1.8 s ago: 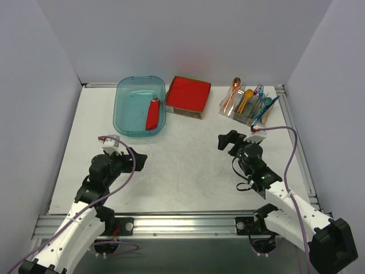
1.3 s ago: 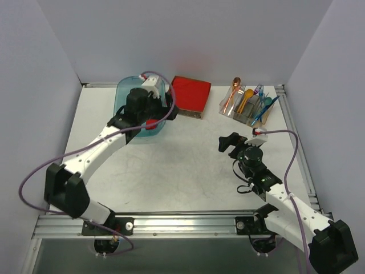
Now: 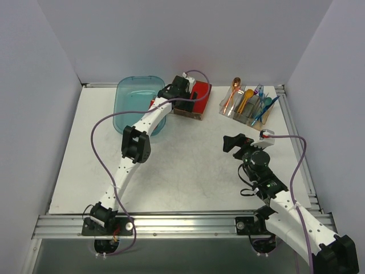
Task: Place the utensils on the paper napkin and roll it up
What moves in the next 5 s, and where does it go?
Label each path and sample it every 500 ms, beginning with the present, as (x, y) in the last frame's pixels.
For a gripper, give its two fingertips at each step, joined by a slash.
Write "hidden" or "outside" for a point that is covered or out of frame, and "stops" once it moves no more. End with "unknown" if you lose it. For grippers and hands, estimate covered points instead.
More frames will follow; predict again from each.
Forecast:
robot's left gripper: (179, 107)/(191, 111) (180, 109)/(189, 112) (184, 110)/(186, 110) (185, 103)/(185, 103) (186, 92)/(186, 92) (185, 108)/(187, 109) (184, 104)/(189, 106) (185, 100)/(192, 103) (194, 101)/(202, 106) (201, 98)/(208, 103) (200, 106)/(205, 110)

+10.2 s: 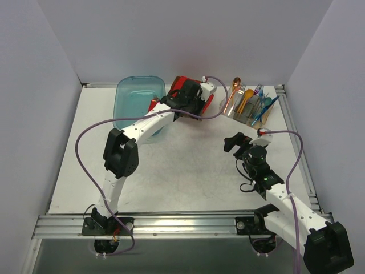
robot's left gripper: (201, 114)/(201, 114) (200, 114)/(200, 114) (197, 115)/(197, 115) (197, 115)/(197, 115) (190, 115)/(196, 119) (174, 107)/(187, 110) (168, 117)/(182, 116) (174, 116)/(185, 110) (173, 117)/(183, 108) (173, 119)/(182, 110) (171, 120)/(179, 112)
robot's right gripper: (226, 138)/(244, 145) (225, 137)/(243, 144) (215, 112)/(228, 121) (202, 100)/(210, 110) (199, 100)/(201, 102) (204, 99)/(205, 100) (204, 99)/(205, 100) (206, 98)/(206, 98) (207, 96)/(208, 97) (205, 94)/(206, 95) (204, 97)/(205, 97)

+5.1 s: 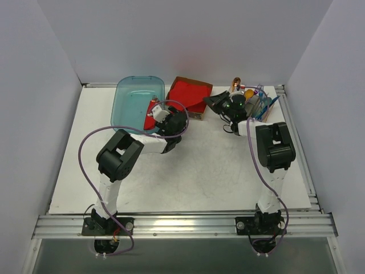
red paper napkin: (188, 95) (187, 95) (187, 95) (187, 95) (186, 95) (186, 95) (187, 95) (187, 95) (186, 96) (187, 108) (192, 137)
robot's left gripper: (171, 120)/(179, 111) (172, 110)/(181, 101) (173, 112)/(181, 103) (172, 114)/(180, 105) (172, 116)/(179, 107) (172, 112)/(179, 103) (175, 109)/(175, 109) (176, 104)/(176, 104) (175, 97)/(175, 97) (171, 93)/(171, 93) (182, 125)/(182, 125)
robot's right gripper: (204, 99)/(204, 100) (203, 101)/(204, 102) (203, 101)/(203, 102) (203, 101)/(203, 102) (203, 101)/(203, 102) (202, 101)/(203, 102) (202, 101)/(203, 102) (202, 98)/(203, 102) (204, 96)/(207, 104) (207, 95)/(212, 103) (211, 105)/(217, 112)

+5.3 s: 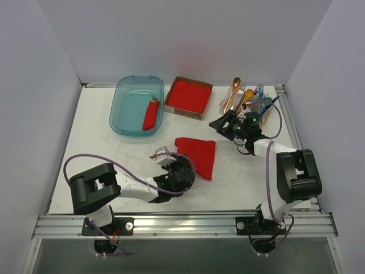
robot's left gripper: (185, 154)/(185, 154) (164, 167)/(179, 159) (169, 156)/(184, 157) (186, 164)/(189, 165) (184, 169)/(185, 170) (177, 165)/(181, 165) (186, 140)/(190, 141) (183, 141)/(187, 141) (185, 138)/(188, 139) (182, 135)/(184, 135) (181, 134)/(184, 134)
robot's right gripper: (210, 124)/(218, 130) (209, 134)/(216, 137) (210, 141)/(212, 141) (215, 147)/(216, 148) (216, 144)/(217, 145) (217, 140)/(218, 141) (213, 159)/(214, 159) (212, 170)/(213, 170) (212, 173)/(214, 173) stops

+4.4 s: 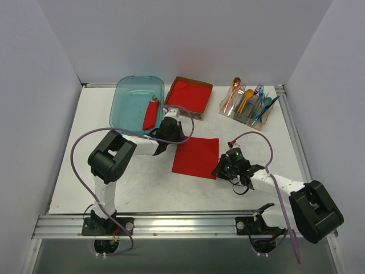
robot's left gripper: (181, 136)/(184, 136) (182, 134)/(184, 134) (177, 126)/(187, 126) (164, 125)/(180, 124) (150, 137)/(166, 136) (149, 145)/(165, 146) (156, 149)/(172, 151) (156, 147)/(172, 150) (156, 147)/(172, 150) (156, 147)/(173, 150) (159, 148)/(175, 151)
robot's right gripper: (212, 173)/(213, 174) (213, 176)/(215, 176) (214, 158)/(216, 159) (235, 124)/(238, 125) (252, 100)/(255, 102) (260, 98)/(265, 102) (257, 103)/(265, 108) (257, 105)/(264, 110) (254, 107)/(263, 114) (255, 110)/(264, 117) (257, 111)/(264, 116)

